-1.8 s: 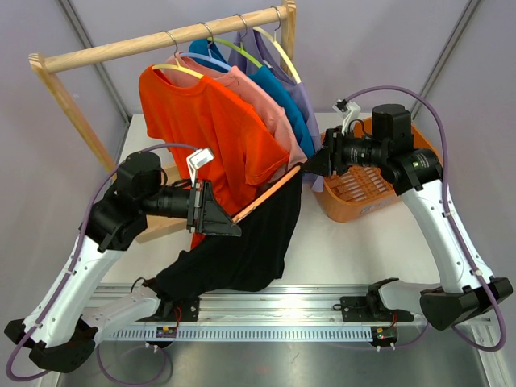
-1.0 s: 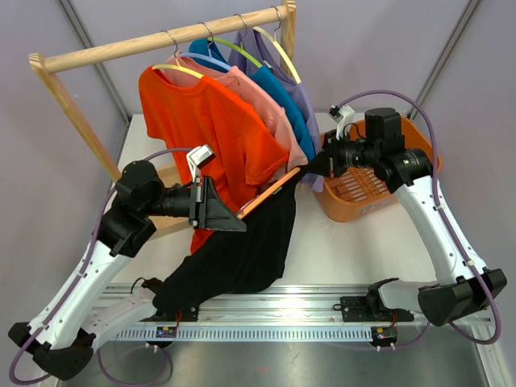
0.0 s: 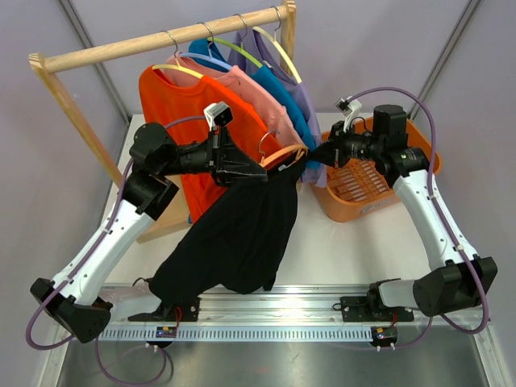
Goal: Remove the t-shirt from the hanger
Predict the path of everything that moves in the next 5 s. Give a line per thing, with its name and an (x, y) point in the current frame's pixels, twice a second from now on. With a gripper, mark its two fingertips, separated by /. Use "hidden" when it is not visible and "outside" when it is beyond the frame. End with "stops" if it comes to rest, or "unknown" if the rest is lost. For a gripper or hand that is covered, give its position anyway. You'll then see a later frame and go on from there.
black t-shirt: (235, 236) (231, 244) (228, 260) (226, 273) (228, 275) (230, 275) (234, 269) (237, 262) stops
orange hanger: (244, 198) (246, 192) (252, 188) (258, 188) (266, 203) (273, 212) (291, 207) (305, 201) (305, 197) (313, 197) (323, 196)
robot's left gripper: (265, 173)/(264, 172) (188, 208)/(184, 211) (244, 205)/(243, 205) (258, 203)/(258, 204) (273, 219)/(273, 220) (276, 222)/(277, 222) (253, 184)/(265, 194) (234, 199)/(252, 206) (255, 198)/(269, 199) (241, 187)/(241, 187) (217, 192)/(217, 192)
robot's right gripper: (311, 157)/(311, 157) (329, 181)/(329, 181) (323, 181)/(323, 181) (326, 187)/(328, 172) (307, 199)/(299, 169) (287, 208)/(286, 206) (297, 208)/(297, 205) (303, 196)/(303, 194) (296, 194)/(297, 192) (312, 195)/(312, 192) (333, 196)/(333, 193)

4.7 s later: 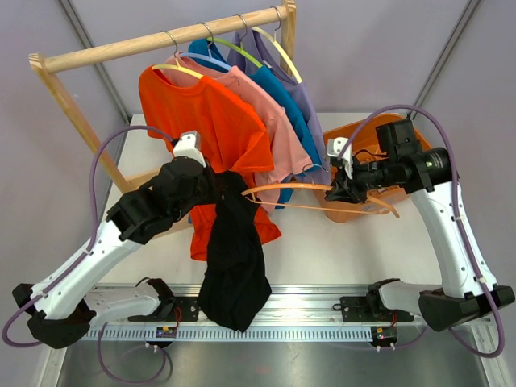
orange hanger: (319, 198) (326, 194) (324, 188) (299, 189) (282, 197) (277, 211) (274, 216) (270, 221) (269, 222) (265, 209) (264, 186)
robot's left gripper: (225, 183)/(225, 183) (226, 196)/(228, 196) (229, 200)/(246, 206) (201, 195)/(222, 214) (213, 187)/(228, 218) (234, 222)/(234, 245) (234, 234)/(235, 249) (234, 251)/(234, 251) (234, 250)/(234, 251) (229, 248)/(229, 248) (222, 240)/(222, 241)
robot's right gripper: (326, 197)/(326, 194) (335, 194)/(335, 191) (331, 186)/(332, 183) (322, 178)/(322, 175) (295, 199)/(294, 196) (289, 208)/(287, 205) (290, 208)/(288, 205) (291, 212)/(290, 209) (297, 225)/(290, 209) (308, 182)/(310, 151) (347, 111)/(369, 83)

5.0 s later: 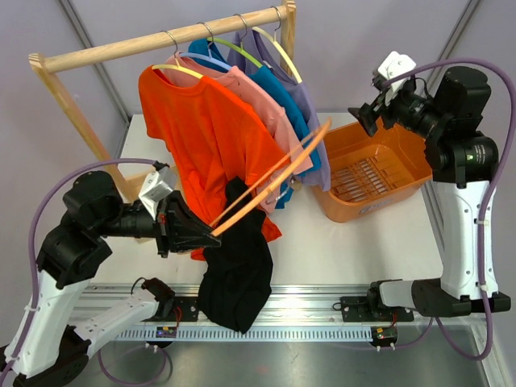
orange hanger: (264, 184) (215, 171) (166, 157) (142, 139) (132, 117) (124, 108) (114, 116) (104, 125) (103, 125) (97, 138) (99, 126)
robot's left gripper: (221, 237)/(221, 238) (195, 202)/(195, 203) (153, 198)/(154, 199) (168, 162)/(168, 162) (163, 142)/(164, 142) (152, 119)/(153, 119) (138, 118)/(138, 117) (121, 123)/(121, 123) (116, 131)/(114, 124) (95, 151)/(97, 127) (75, 176)/(96, 149)
robot's right gripper: (349, 109)/(372, 81) (347, 112)/(369, 91) (340, 124)/(360, 105) (338, 128)/(356, 110) (336, 128)/(355, 110) (337, 134)/(356, 115) (338, 136)/(356, 118) (337, 138)/(356, 120) (337, 138)/(356, 120) (337, 138)/(356, 120) (328, 171)/(335, 145)

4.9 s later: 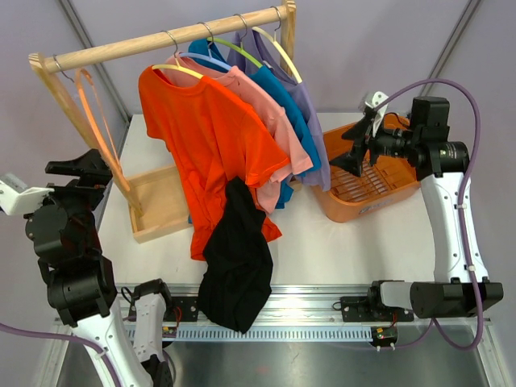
black t-shirt: (236, 261) (236, 261) (236, 261) (240, 255) (271, 200) (303, 144) (361, 118) (387, 112) (362, 160) (361, 173) (360, 171)
orange hanger: (100, 127) (91, 123) (90, 123) (90, 123) (88, 123) (87, 123) (88, 121) (91, 122) stops
robot's left gripper: (76, 177)/(93, 149) (88, 177)/(124, 164) (98, 182)/(139, 179) (112, 180)/(148, 176) (118, 177)/(153, 175) (116, 161)/(148, 157) (113, 147)/(144, 143) (137, 135)/(164, 135) (173, 136)/(204, 135) (165, 131)/(197, 127) (154, 112)/(186, 101)
robot's right gripper: (330, 162)/(341, 137) (299, 251)/(291, 225) (254, 251)/(266, 226) (249, 246)/(249, 246) (270, 230)/(270, 230) (303, 98)/(303, 98) (416, 6)/(416, 6) (412, 23)/(412, 23) (366, 127)/(366, 127) (353, 178)/(359, 175) (363, 143)/(383, 131)

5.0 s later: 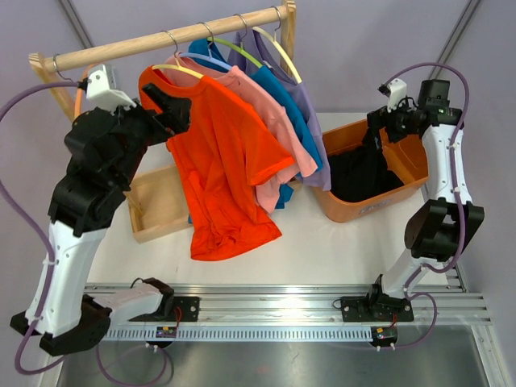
orange t-shirt: (214, 156) (214, 156) (214, 156) (214, 156) (203, 161) (203, 157) (204, 160) (206, 174) (214, 193) (223, 211) (223, 215)
yellow hanger: (189, 84) (189, 84) (189, 84) (189, 83) (185, 78) (186, 73) (188, 85) (197, 130) (213, 171) (222, 200) (223, 204)
robot's left gripper: (156, 111)/(188, 99) (174, 98)/(190, 77) (188, 85)/(196, 65) (193, 69)/(196, 60) (196, 67)/(196, 65) (198, 59)/(198, 58) (199, 72)/(200, 71) (207, 129)/(208, 129) (227, 189)/(227, 189) (227, 223)/(227, 223) (229, 224)/(228, 225)
robot's right gripper: (363, 142)/(384, 131) (357, 158)/(376, 148) (353, 162)/(371, 153) (351, 164)/(369, 155) (351, 163)/(369, 154) (351, 164)/(369, 155) (349, 168)/(366, 158) (348, 166)/(356, 141) (315, 190)/(312, 156) (283, 212)/(278, 182) (249, 194)/(263, 172)

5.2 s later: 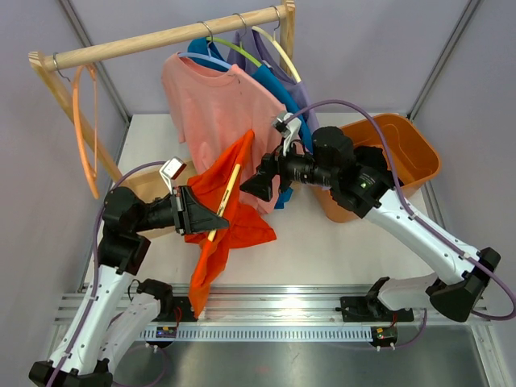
orange t-shirt: (223, 216) (223, 214) (225, 214) (227, 212) (231, 198) (231, 182) (233, 176) (239, 179) (246, 188) (253, 192) (258, 195)
yellow hanger: (223, 205) (223, 203) (224, 202) (227, 198) (227, 185) (229, 169) (232, 162) (238, 172) (243, 189) (254, 197) (273, 202)
robot's left gripper: (229, 222)/(229, 222) (228, 221)/(228, 221) (229, 219)/(229, 220) (231, 216)/(231, 217) (232, 203)/(232, 203) (237, 194)/(237, 195) (240, 194)/(240, 196) (241, 206)/(241, 207) (239, 231)/(239, 231) (244, 234)/(244, 235) (271, 233)/(271, 234)
robot's right gripper: (241, 186)/(256, 169) (236, 170)/(237, 170) (246, 160)/(246, 160) (248, 151)/(248, 151) (236, 149)/(236, 149) (229, 138)/(229, 138) (232, 108)/(232, 108) (254, 93)/(254, 93) (277, 107)/(277, 107) (301, 112)/(301, 112) (335, 116)/(335, 116)

